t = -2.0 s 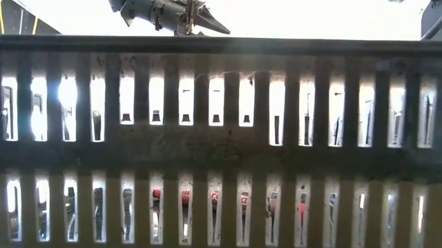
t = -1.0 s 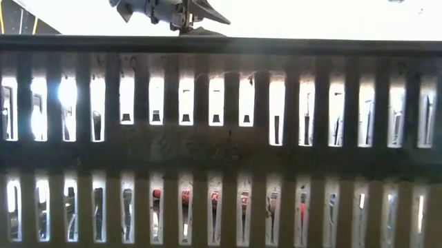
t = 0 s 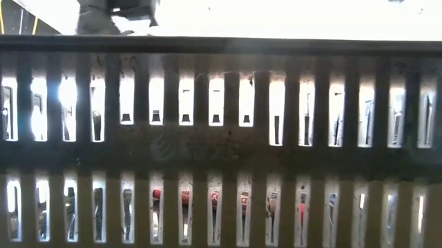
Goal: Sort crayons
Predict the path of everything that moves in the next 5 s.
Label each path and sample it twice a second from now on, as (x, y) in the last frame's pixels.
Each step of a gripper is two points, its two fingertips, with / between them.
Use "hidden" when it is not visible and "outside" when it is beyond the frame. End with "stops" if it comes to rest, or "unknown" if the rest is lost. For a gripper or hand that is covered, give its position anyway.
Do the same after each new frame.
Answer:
red crayon: hidden hidden hidden hidden hidden hidden hidden (129, 62) (143, 10) (179, 42) (194, 167)
left gripper: (142, 59)/(114, 62) (93, 117)/(62, 117) (100, 124)/(69, 124) (100, 125)/(73, 125) (95, 127)/(84, 127) (111, 110)/(101, 111) (127, 93)/(118, 95) (140, 58)/(132, 61) (153, 9)/(145, 14) (186, 13)/(179, 23) (216, 15)/(212, 35)
right gripper: outside (411, 93)/(432, 96) (376, 114)/(404, 117) (359, 117)/(387, 118) (359, 117)/(387, 118) (351, 109)/(379, 111) (343, 101)/(371, 104) (328, 85)/(355, 88) (308, 61)/(333, 65) (313, 59)/(341, 63) (325, 64)/(353, 68)

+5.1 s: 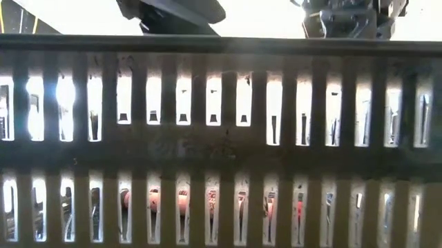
left gripper: (224, 15)/(221, 39) (189, 108)/(159, 112) (177, 123)/(149, 123) (172, 124)/(152, 124) (169, 124)/(158, 124) (159, 110)/(148, 110) (109, 7)/(100, 6) outside outside (66, 72)/(35, 76) (77, 107)/(46, 111)
right gripper: (328, 65)/(356, 69) (357, 107)/(385, 111) (350, 119)/(378, 122) (345, 121)/(373, 123) (345, 121)/(373, 123) (345, 121)/(373, 123) (339, 120)/(367, 122) (335, 118)/(363, 121) stops

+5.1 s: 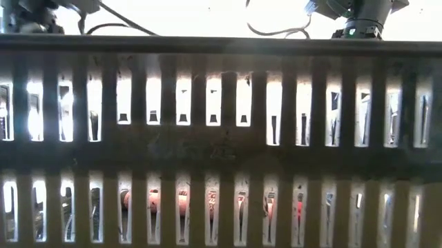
yellow crayon: hidden hidden hidden hidden hidden (135, 95) (186, 18) hidden hidden hidden hidden
left gripper: (79, 114)/(48, 117) (90, 127)/(59, 127) (86, 130)/(69, 130) (83, 130)/(75, 130) (92, 124)/(83, 124) (127, 100)/(119, 103) outside outside outside outside outside
right gripper: (335, 118)/(363, 121) (333, 121)/(356, 123) (335, 123)/(347, 124) (335, 123)/(344, 124) (329, 119)/(338, 121) (296, 94)/(304, 96) (257, 28)/(261, 23) outside outside outside outside

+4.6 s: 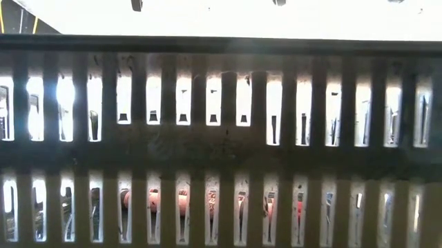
left gripper: outside outside outside outside outside outside (186, 65)/(178, 69) (197, 80)/(189, 84) (210, 99)/(201, 102) (219, 117)/(209, 118) (215, 123)/(205, 123)

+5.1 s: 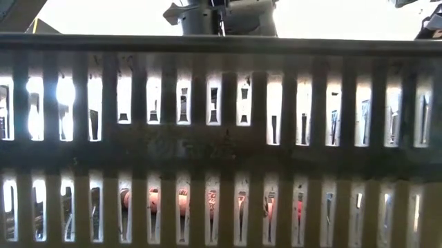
left gripper: (214, 124)/(204, 124) (213, 124)/(204, 124) (239, 94)/(231, 96) (265, 65)/(257, 68) outside outside outside outside outside outside (300, 7)/(298, 2)

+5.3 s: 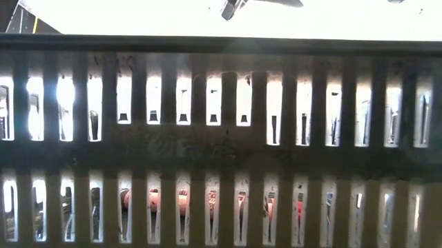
left gripper: (303, 6)/(300, 1) (302, 10)/(299, 6) (296, 20)/(289, 21) (289, 31)/(279, 36) (271, 47)/(258, 53) (234, 76)/(218, 78) (209, 103)/(196, 103) (204, 123)/(194, 123) (204, 126)/(194, 126) (205, 129)/(195, 129) (206, 131)/(196, 131)
right gripper: outside outside outside outside (329, 63)/(343, 69) (285, 91)/(298, 94) (274, 117)/(286, 120) (273, 127)/(283, 127) stops

